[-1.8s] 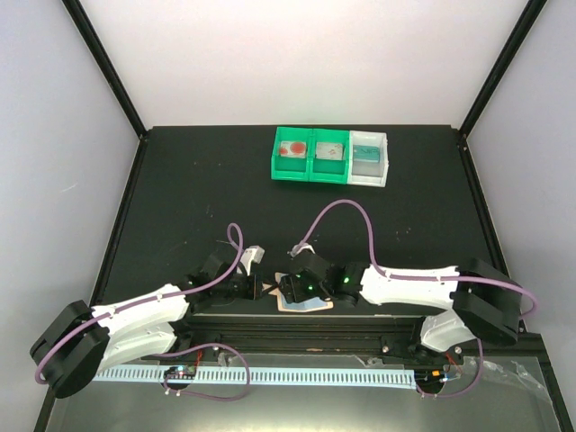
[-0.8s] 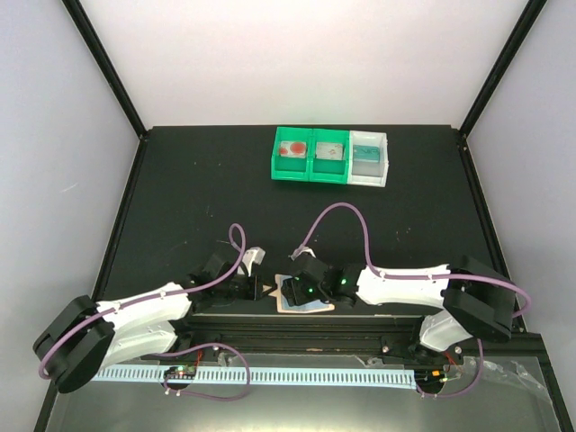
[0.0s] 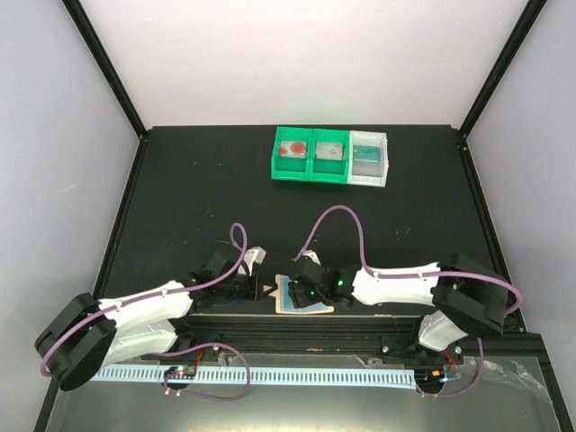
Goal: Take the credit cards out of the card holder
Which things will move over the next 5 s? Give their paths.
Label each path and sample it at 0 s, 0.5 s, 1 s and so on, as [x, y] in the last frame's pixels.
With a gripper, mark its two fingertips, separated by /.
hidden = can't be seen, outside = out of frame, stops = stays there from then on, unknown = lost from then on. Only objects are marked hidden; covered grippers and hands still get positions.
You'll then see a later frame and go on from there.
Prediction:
robot's right gripper: [290, 293]/[309, 287] [304, 289]/[323, 283] [289, 288]/[309, 282] [283, 295]/[303, 290] [293, 293]/[312, 289] [313, 286]/[333, 282] [290, 257]/[311, 253] [286, 282]/[305, 276] [282, 293]/[302, 287] [286, 292]/[305, 286] [297, 288]/[310, 285]

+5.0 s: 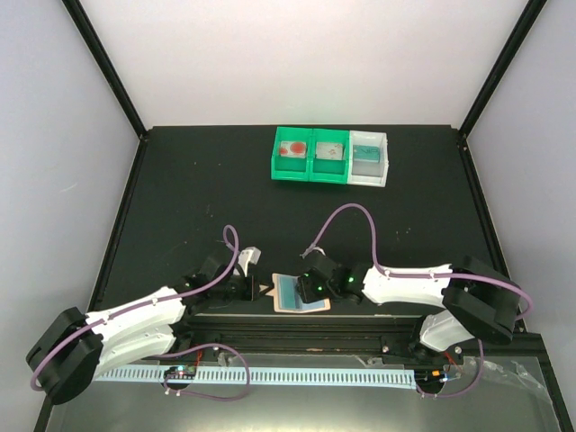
robot's left gripper: [272, 286]/[273, 286] [272, 285]/[272, 285] [264, 281]/[273, 281] [271, 277]/[284, 276] [278, 284]/[290, 281] [287, 282]/[296, 280] [301, 278]/[310, 277] [295, 274]/[306, 275] [285, 281]/[295, 281] [286, 286]/[295, 285] [290, 290]/[298, 289]
robot's right gripper: [297, 288]/[310, 285] [294, 291]/[300, 290] [297, 290]/[298, 290] [297, 289]/[298, 289] [297, 289]/[298, 289] [309, 283]/[315, 282] [330, 272]/[337, 271] [320, 271]/[329, 270] [313, 269]/[322, 268] [310, 278]/[317, 277] [309, 284]/[314, 283]

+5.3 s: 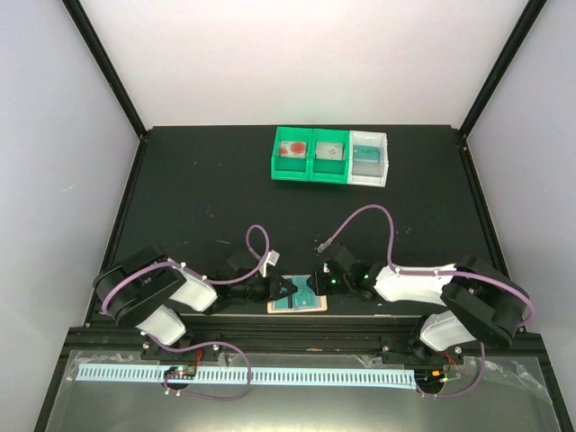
teal credit card: [307, 293] [303, 292] [301, 292] [300, 293] [300, 293] [299, 293] [299, 291] [300, 288] [290, 283] [280, 273] [284, 280]
robot's left gripper: [294, 291]/[297, 290] [296, 290]/[296, 290] [294, 291]/[294, 291] [293, 292]/[293, 291] [293, 292]/[293, 292] [292, 292]/[292, 292] [289, 291]/[289, 291] [293, 287]/[293, 287] [284, 282]/[285, 282] [269, 274]/[270, 274] [274, 276]/[274, 277]
robot's right gripper: [307, 283]/[312, 283] [308, 282]/[313, 282] [310, 283]/[315, 282] [310, 283]/[315, 282] [310, 283]/[315, 282] [311, 283]/[315, 282] [312, 283]/[317, 283] [313, 284]/[318, 284] [309, 286]/[314, 286] [313, 281]/[318, 280] [302, 271]/[310, 264]

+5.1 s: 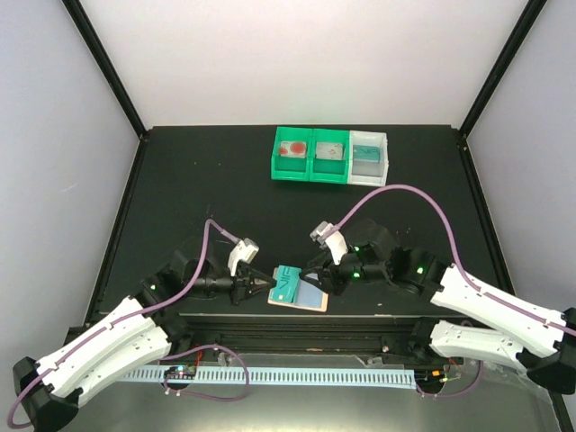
teal credit card: [286, 283] [287, 299] [289, 299] [294, 281] [326, 223] [356, 173] [365, 148] [363, 144] [363, 146] [364, 148] [366, 153]
robot's left gripper: [275, 282]/[275, 283] [277, 298]/[277, 299] [277, 300]/[277, 300] [271, 282]/[277, 300] [252, 254]/[273, 269] [246, 243]/[270, 258] [245, 243]/[271, 258] [246, 238]/[272, 251] [248, 236]/[275, 250] [249, 238]/[276, 250] [257, 247]/[283, 255]
robot's right gripper: [301, 276]/[309, 266] [300, 291]/[306, 279] [298, 295]/[300, 289] [303, 280]/[303, 280] [336, 217]/[336, 217] [368, 161]/[368, 161] [372, 145]/[372, 145] [366, 142]/[366, 142] [365, 142]/[368, 143] [369, 135]/[377, 139] [375, 137]/[384, 142]

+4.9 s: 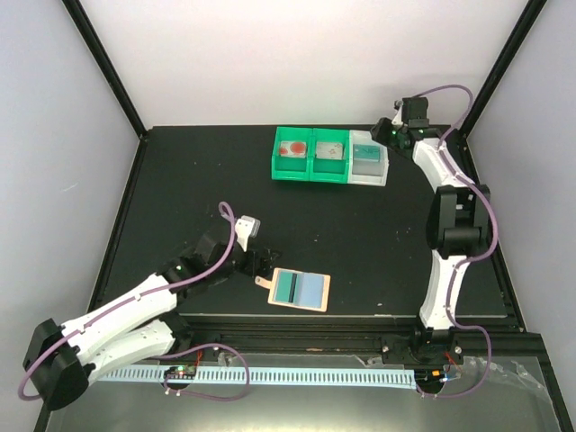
robot's left gripper: [253, 244]/[280, 253] [261, 253]/[283, 257] [262, 265]/[277, 266] [269, 274]/[275, 274] [273, 282]/[276, 282] [275, 283]/[278, 283] [278, 282]/[281, 281] [282, 293]/[284, 293] stops
robot's right gripper: [373, 131]/[383, 136] [375, 171]/[385, 177] [358, 220]/[367, 225] [318, 265]/[327, 267] [295, 281]/[303, 281] [299, 280]/[303, 280] [297, 273]/[302, 272] [299, 281]/[304, 281] [300, 282]/[303, 282] stops

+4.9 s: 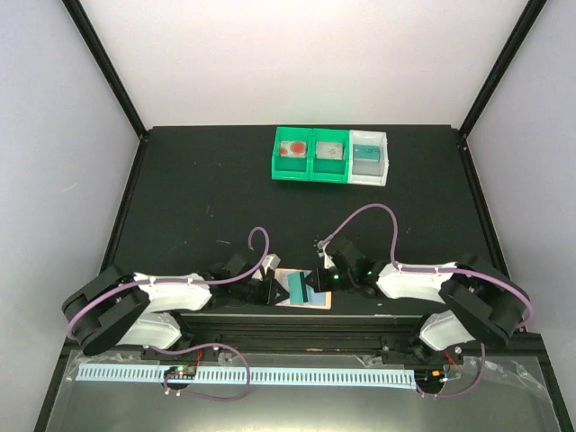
teal credit card: [299, 287] [294, 288] [299, 283] [305, 277] [306, 268] [305, 260] [303, 258] [301, 256] [298, 254] [290, 247] [288, 242]
robot's left gripper: [284, 295]/[288, 295] [285, 295]/[288, 295] [285, 294]/[288, 294] [282, 279]/[290, 280] [281, 258]/[291, 270] [282, 260]/[291, 280] [290, 260]/[297, 280] [292, 261]/[293, 264] [287, 259]/[288, 260] [278, 251]/[279, 252] [278, 245]/[278, 245]
robot's right gripper: [306, 281]/[307, 281] [302, 283]/[302, 283] [308, 281]/[308, 281] [313, 275]/[313, 275] [317, 260]/[317, 260] [314, 255]/[314, 255] [312, 254]/[312, 254] [309, 253]/[309, 253] [308, 246]/[317, 256] [313, 245]/[324, 247] [308, 249]/[317, 248]

